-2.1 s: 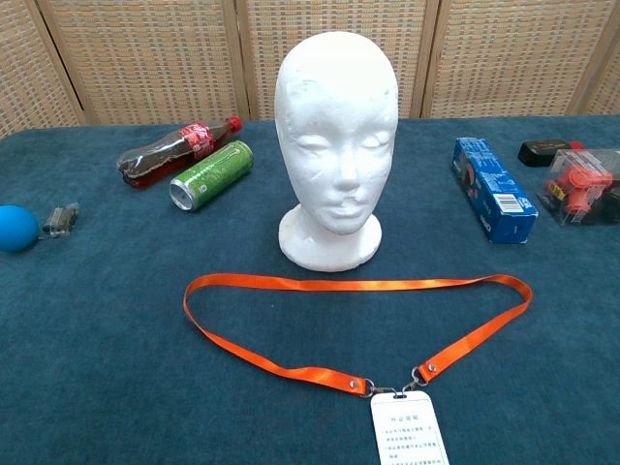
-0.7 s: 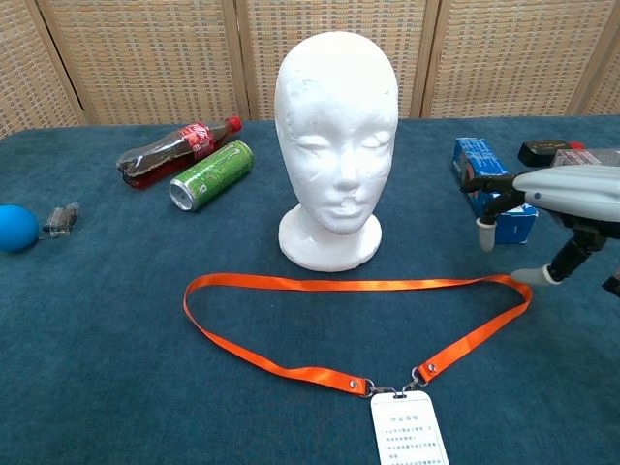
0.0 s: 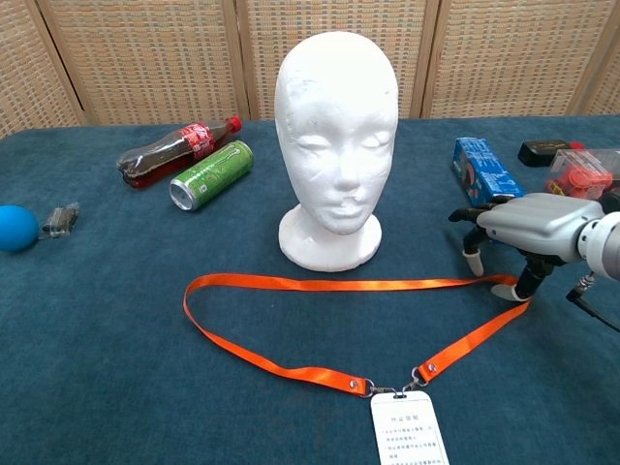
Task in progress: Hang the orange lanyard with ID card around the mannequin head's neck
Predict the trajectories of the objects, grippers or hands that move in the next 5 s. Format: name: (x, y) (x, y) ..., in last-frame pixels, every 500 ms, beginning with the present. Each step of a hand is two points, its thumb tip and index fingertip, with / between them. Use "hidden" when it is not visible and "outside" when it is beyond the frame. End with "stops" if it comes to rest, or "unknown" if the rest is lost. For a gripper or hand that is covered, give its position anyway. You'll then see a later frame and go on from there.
orange lanyard with ID card: (370, 355) (372, 353) (376, 349) (381, 347) (385, 347) (386, 350) (386, 351) (385, 352) (382, 349) (375, 334) (364, 270)
left robot hand: outside outside outside (118, 259)/(146, 214) (203, 257)/(217, 243) (225, 279)/(237, 267) (232, 286)/(242, 274) (235, 282)/(239, 276) (225, 260)/(228, 255) (208, 209)/(214, 204) (191, 116)/(197, 112)
right robot hand: (492, 290)/(480, 274) (492, 275)/(490, 271) (504, 261)/(502, 256) (519, 253)/(515, 248) (529, 256)/(526, 250) (531, 262)/(527, 257) (525, 267)/(522, 261) (523, 268)/(519, 262) (521, 266)/(517, 260) (524, 243)/(519, 238) (528, 152)/(522, 146)

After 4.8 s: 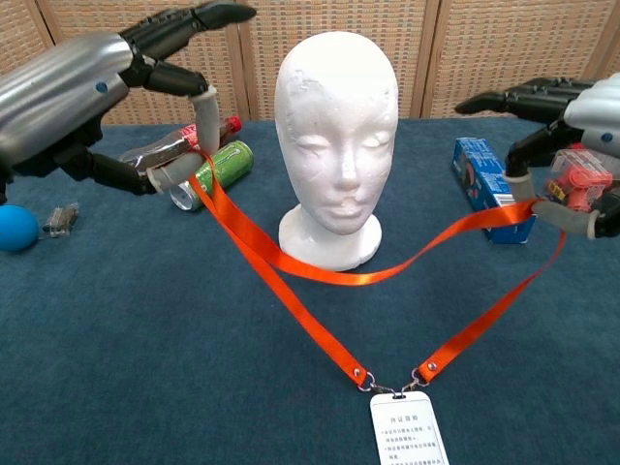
orange lanyard with ID card: (370, 310) (353, 189) (348, 153) (344, 124) (344, 227) (344, 254) (344, 254) (344, 254) (345, 254) (351, 263) (364, 303)
left robot hand: (202, 157)/(209, 152) (168, 35)/(171, 31) (168, 33)/(170, 28) (175, 48)/(182, 33) (168, 66)/(185, 7) (40, 76)/(52, 0) outside outside outside outside outside
right robot hand: (534, 206)/(528, 201) (516, 45)/(511, 34) (513, 17)/(507, 13) (501, 2)/(493, 0) (500, 40)/(489, 0) outside outside (542, 271)/(486, 257) (468, 296)/(425, 284) (470, 313)/(428, 302) (485, 381)/(434, 374)

